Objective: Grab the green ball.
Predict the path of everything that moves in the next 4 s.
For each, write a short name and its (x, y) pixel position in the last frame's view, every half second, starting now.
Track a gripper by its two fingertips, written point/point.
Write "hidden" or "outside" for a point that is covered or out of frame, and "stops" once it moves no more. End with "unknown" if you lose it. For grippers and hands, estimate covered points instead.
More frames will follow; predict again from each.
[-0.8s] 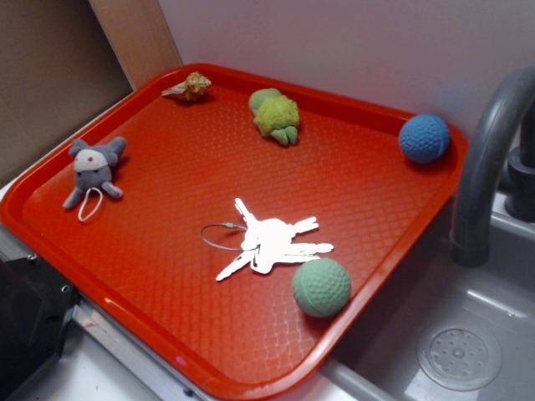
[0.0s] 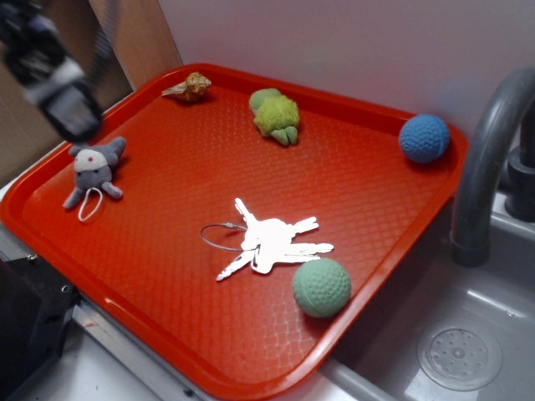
green dimpled ball: (322, 287) (322, 287) (322, 287) (322, 287) (322, 287) (321, 289) (227, 220) (122, 118) (61, 42)
black robot gripper: (84, 134)/(61, 74) (198, 246)/(227, 156) (214, 269)/(260, 174) (244, 277)/(281, 195) (285, 314)/(317, 241) (306, 327)/(331, 268) (208, 260)/(231, 202) (115, 162)/(124, 108) (79, 81)/(61, 43)

